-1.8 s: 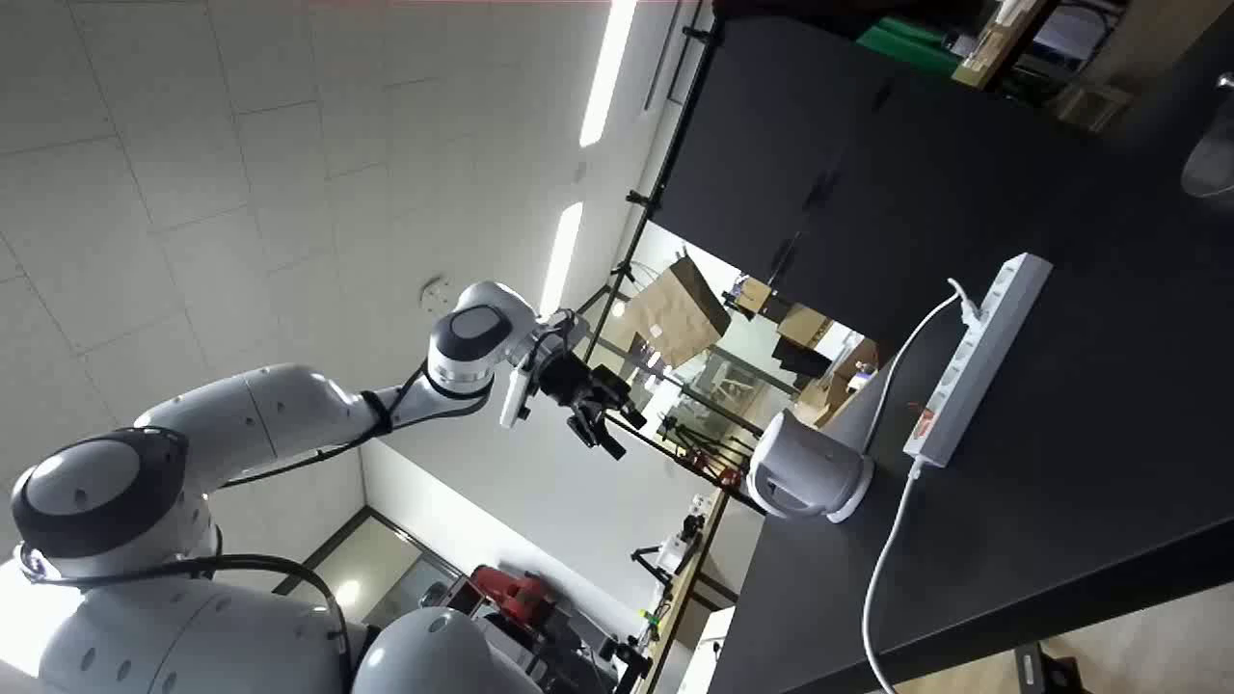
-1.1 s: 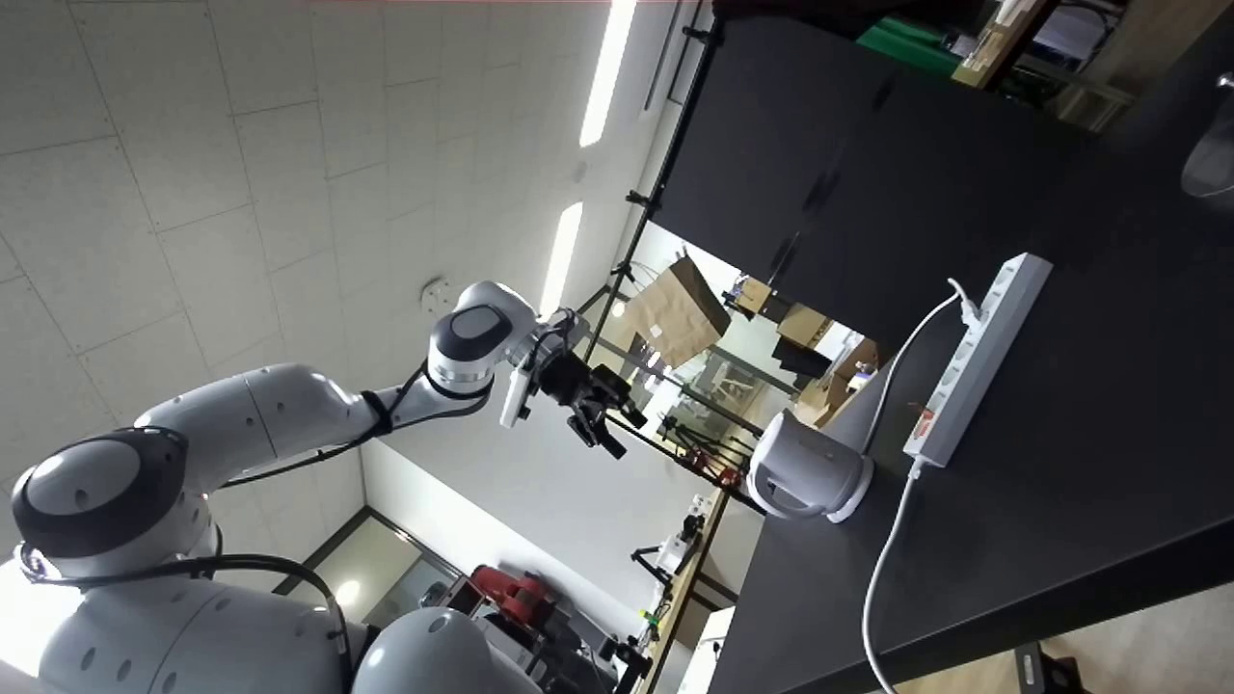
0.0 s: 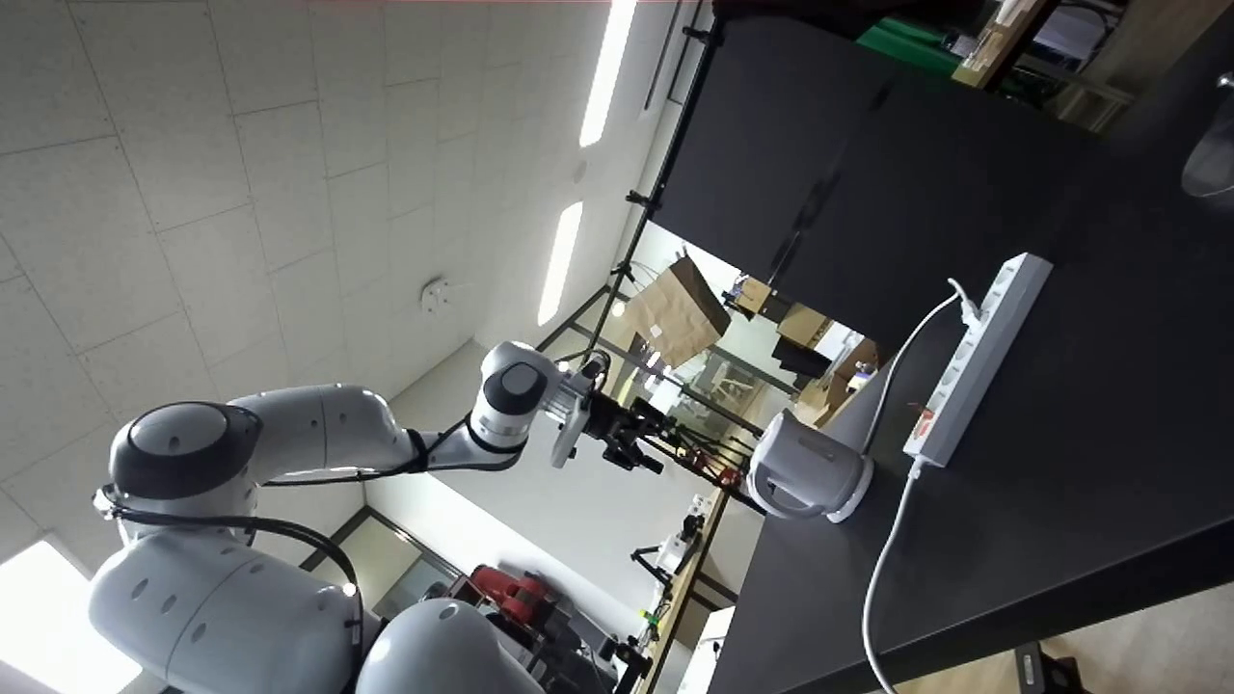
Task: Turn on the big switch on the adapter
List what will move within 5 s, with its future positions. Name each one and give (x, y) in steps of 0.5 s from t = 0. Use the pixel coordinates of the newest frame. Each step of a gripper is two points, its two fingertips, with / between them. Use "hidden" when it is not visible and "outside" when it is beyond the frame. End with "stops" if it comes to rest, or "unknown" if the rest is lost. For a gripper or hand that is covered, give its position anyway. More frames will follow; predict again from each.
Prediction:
black robot gripper: (677, 438)/(659, 470) (696, 457)/(687, 472) (702, 463)/(700, 468) (733, 442)/(732, 448) (765, 421)/(763, 427) (791, 405)/(789, 411) (791, 407)/(789, 413) (794, 406)/(792, 412) (799, 404)/(797, 410) (804, 402)/(802, 408) (823, 398)/(821, 404)

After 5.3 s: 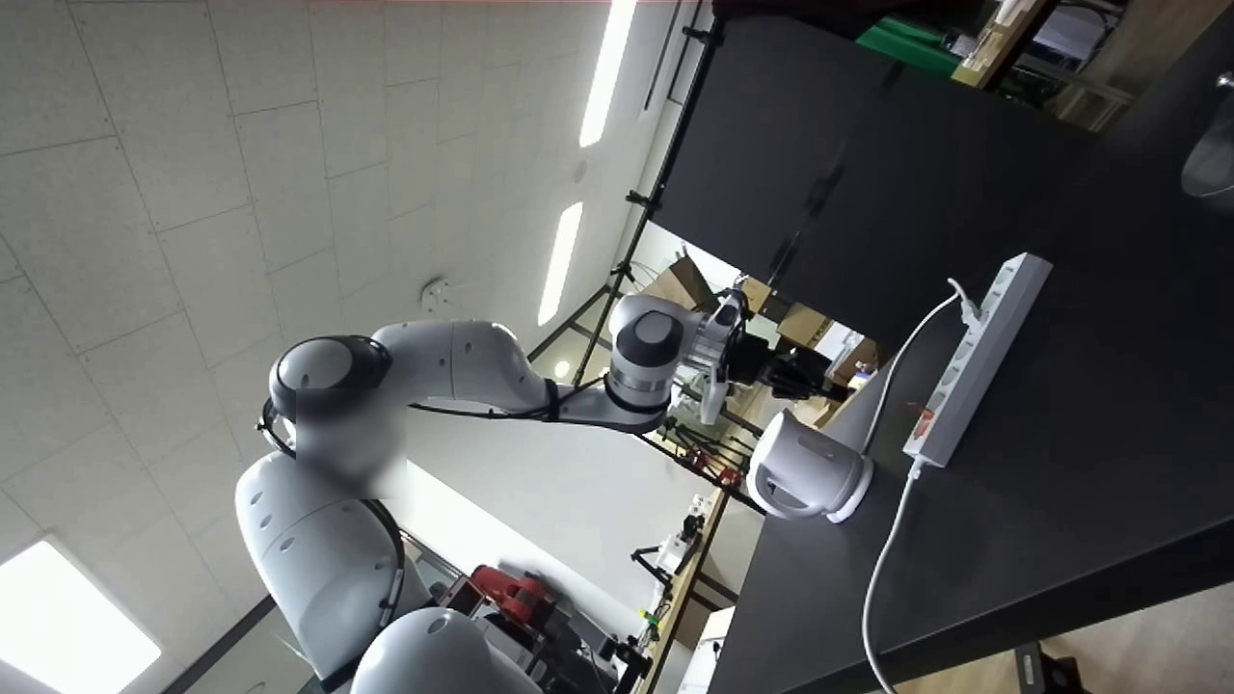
black robot gripper: (852, 393)/(850, 399) (881, 396)/(879, 401) (883, 401)/(881, 407) (881, 403)/(879, 409) (893, 405)/(891, 410) (916, 414)/(914, 420) (925, 414)/(924, 422) stops

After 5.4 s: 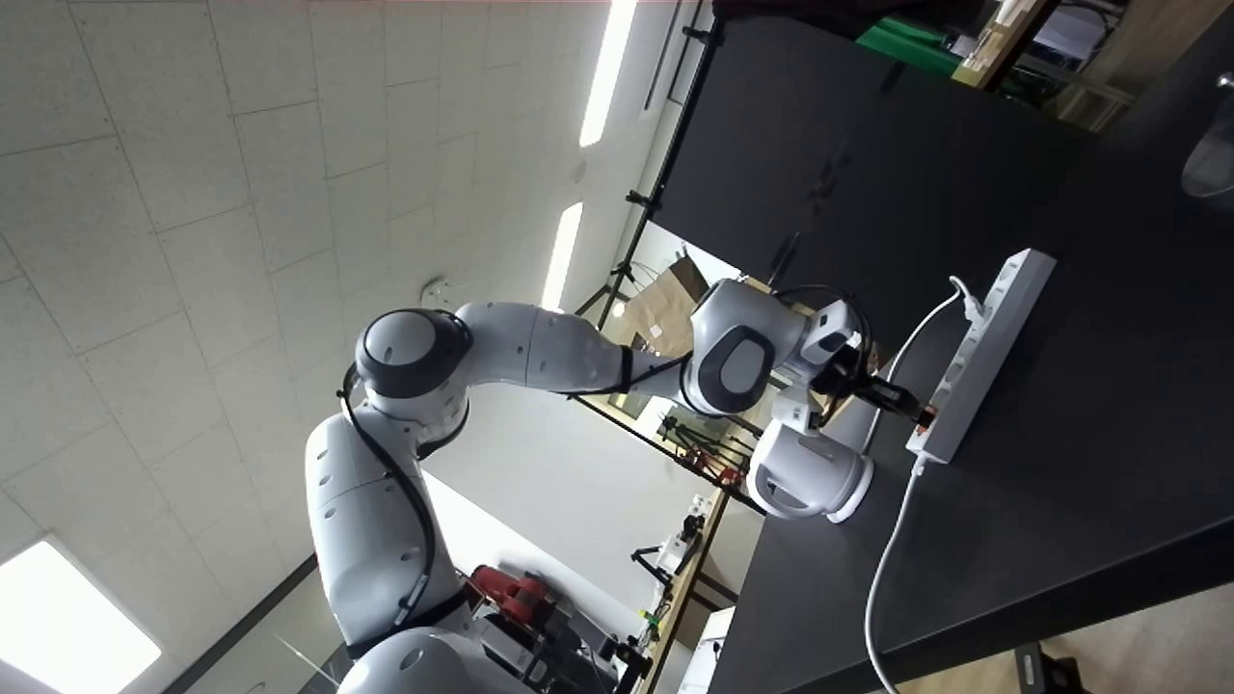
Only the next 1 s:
black robot gripper: (933, 416)/(929, 424) (905, 427)/(901, 435) (877, 437)/(873, 445)

